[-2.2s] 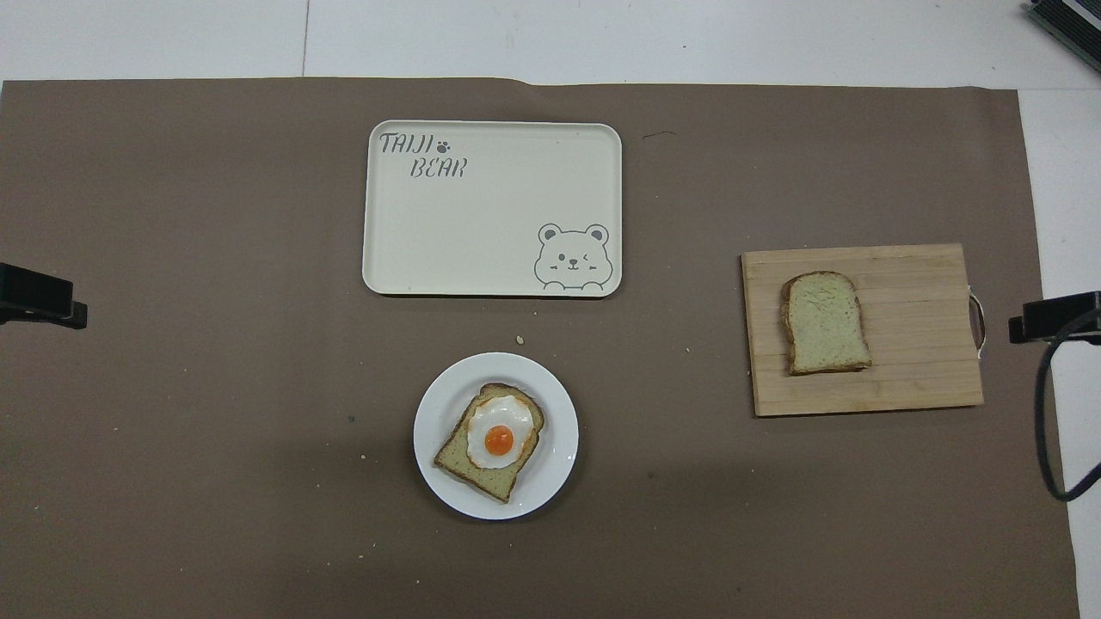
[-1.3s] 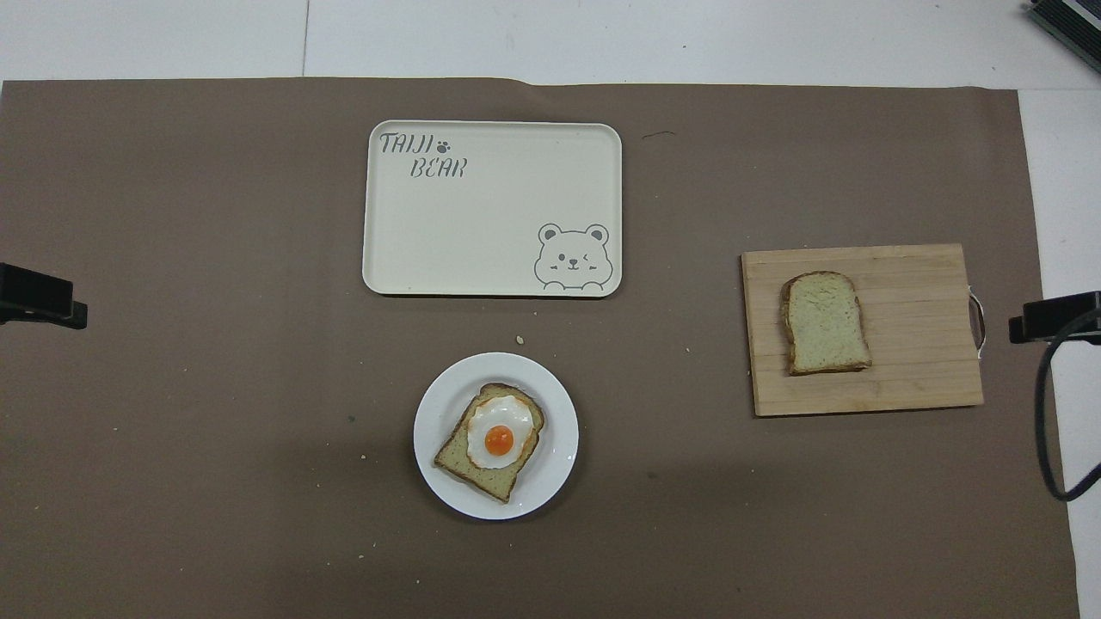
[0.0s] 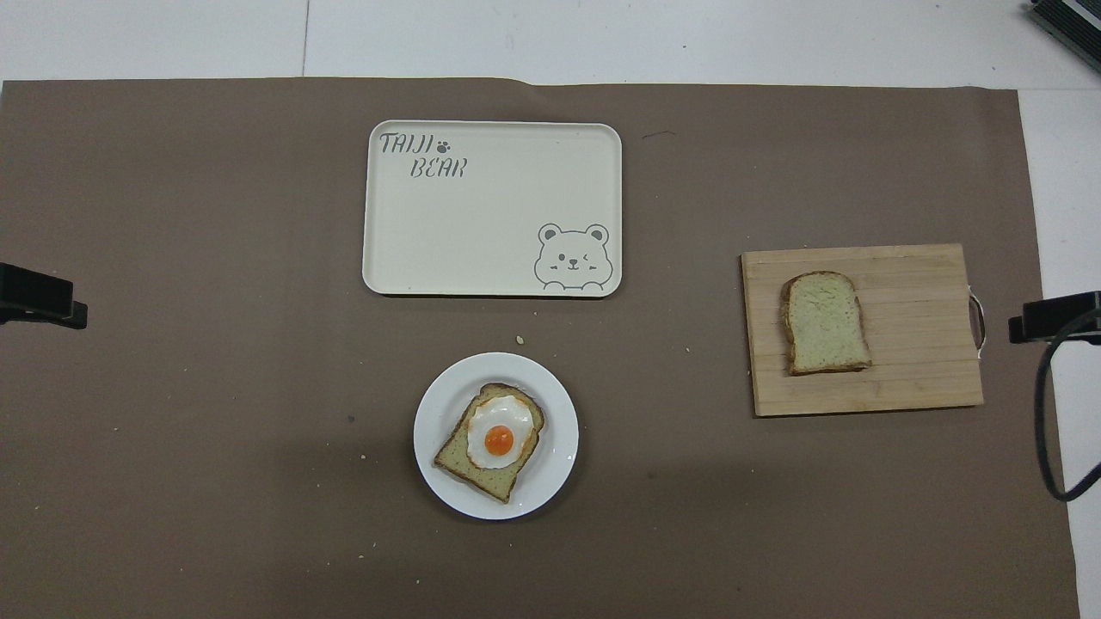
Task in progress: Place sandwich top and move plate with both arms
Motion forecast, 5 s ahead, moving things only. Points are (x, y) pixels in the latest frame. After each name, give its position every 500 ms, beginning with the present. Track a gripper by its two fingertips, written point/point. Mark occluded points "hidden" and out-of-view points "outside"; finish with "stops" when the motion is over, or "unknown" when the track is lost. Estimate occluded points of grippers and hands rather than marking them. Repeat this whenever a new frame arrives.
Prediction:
robot's right gripper: outside/(1020, 330) outside/(1020, 330) outside/(1020, 330) outside/(1020, 330) outside/(1019, 329) (1078, 325)/(983, 321) (1012, 308)/(929, 309) (932, 279)/(863, 286) (887, 272)/(829, 280) (876, 270)/(820, 275) (869, 275)/(818, 283)

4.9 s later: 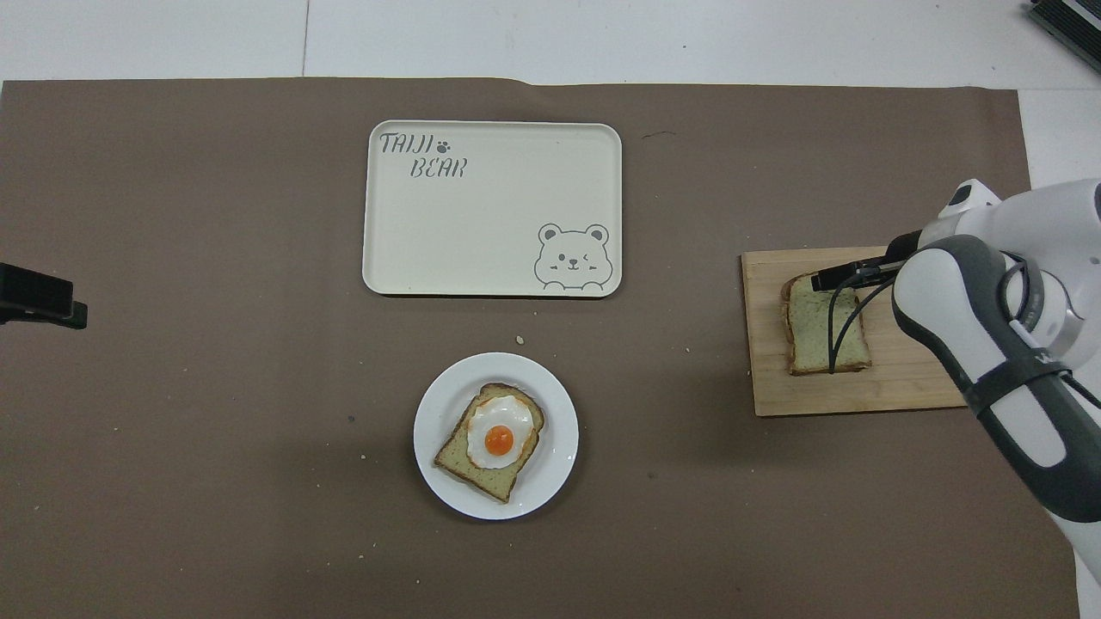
plain bread slice: (826, 323) (826, 323) (825, 323) (824, 322) (824, 322) (828, 320) (840, 318) (817, 328) (751, 345) (678, 365) (609, 388)
robot's right gripper: (868, 275)/(816, 282) (878, 284)/(829, 294) (857, 297)/(827, 304) (848, 298)/(834, 301) (845, 299)/(837, 300) (848, 297)/(840, 299) (865, 291)/(857, 292) (865, 299)/(857, 300) (791, 314)/(782, 315) (712, 332)/(703, 333) (645, 354)/(636, 355)

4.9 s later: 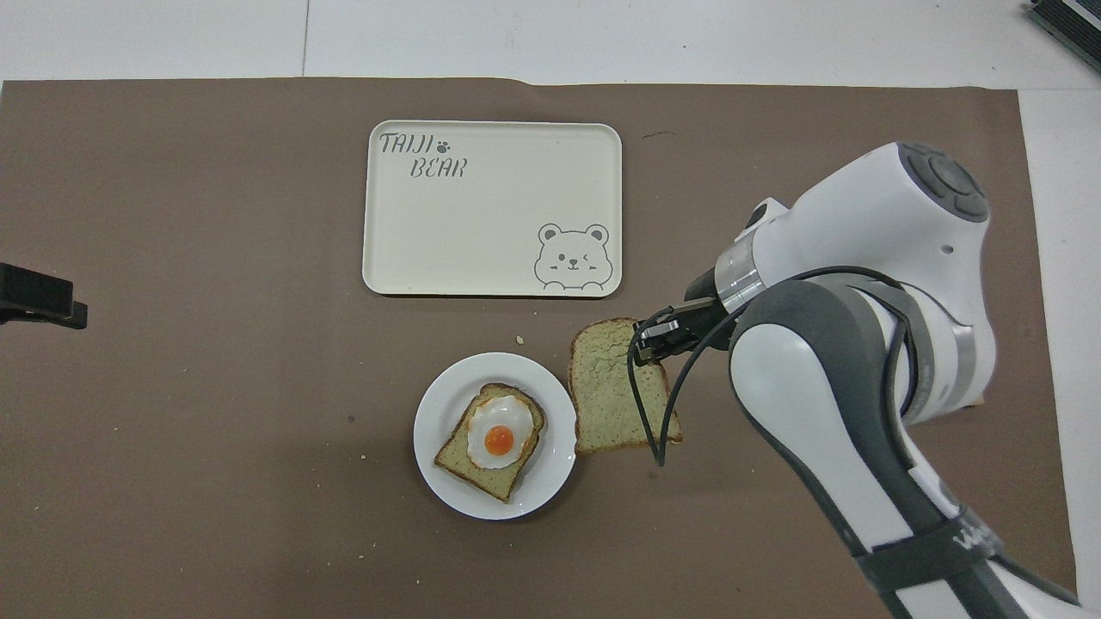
plain bread slice: (621, 387) (527, 393) (487, 412) (485, 426) stops
robot's left gripper: (74, 317)/outside (74, 317)/outside (74, 317)/outside (74, 317)/outside (74, 317)/outside (74, 317)/outside (74, 317)/outside (74, 317)/outside (74, 317)/outside (76, 317)/outside (130, 331)/(42, 344)
robot's right gripper: (651, 354)/(642, 355) (565, 363)/(555, 364) (514, 387)/(505, 388) (511, 395)/(502, 397) (517, 411)/(508, 412) (530, 397)/(495, 399) (611, 324)/(548, 329) (721, 305)/(652, 307) (860, 312)/(782, 314) (949, 334)/(868, 335) (1023, 329)/(934, 329)

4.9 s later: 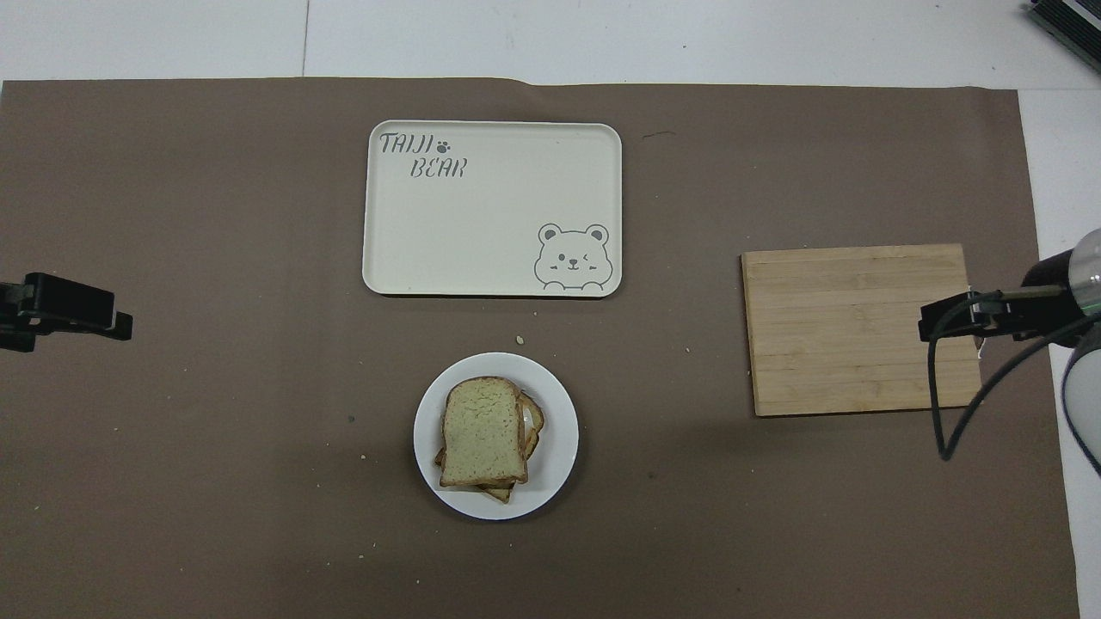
plain bread slice: (483, 432) (483, 432) (483, 432) (483, 432) (483, 432) (483, 432) (480, 431) (488, 418) (472, 342) (459, 269) (468, 217)
round white plate: (495, 435) (495, 435) (495, 435) (495, 435) (495, 435) (495, 435) (496, 435) (498, 425) (483, 349) (471, 276) (479, 224)
bread slice with fried egg: (492, 442) (492, 442) (492, 442) (492, 442) (492, 442) (492, 442) (490, 442) (493, 431) (478, 356) (466, 282) (474, 231)
robot's left gripper: (121, 328)/(30, 340) (207, 356)/(141, 363) (306, 374)/(253, 376) (386, 401)/(340, 404) (424, 426)/(388, 428) (429, 432)/(404, 434) (439, 437)/(431, 438) (438, 425)/(435, 425) (414, 359)/(413, 360) (408, 275)/(406, 276) (420, 220)/(418, 222)
robot's right gripper: (1014, 329)/(926, 330) (1099, 305)/(1000, 303) outside/(1045, 314) outside/(1040, 321) stops

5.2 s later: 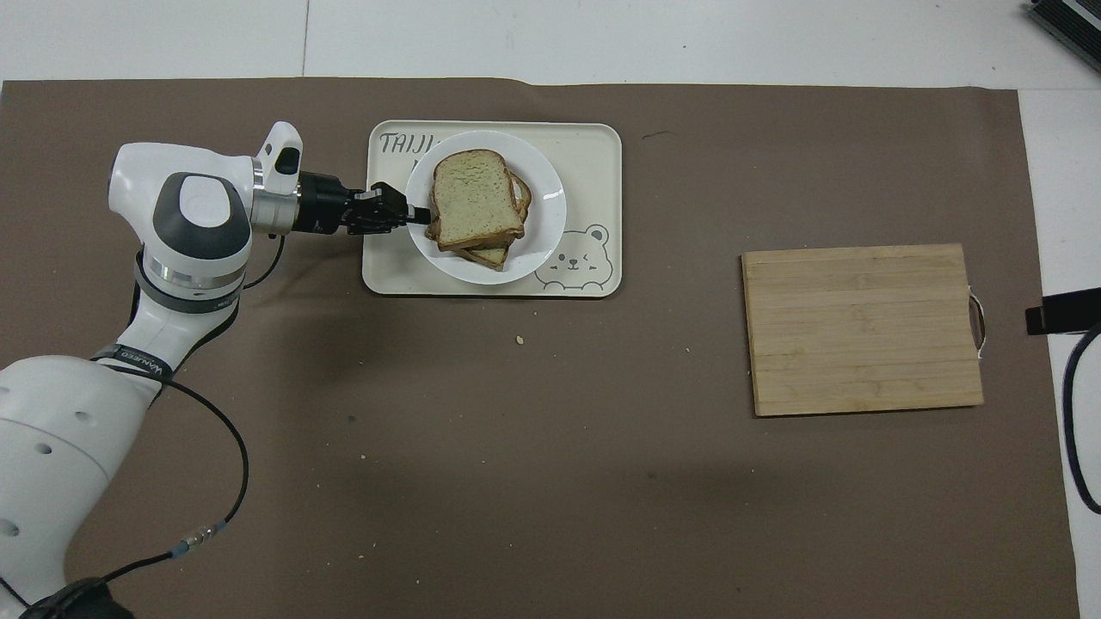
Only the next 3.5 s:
robot's left gripper: (427, 215)/(425, 216) (430, 212)/(428, 214) (414, 186)/(387, 202) (354, 179)/(305, 198) (223, 197)/(148, 207) (89, 238)/outside (71, 286)/outside (73, 292)/outside

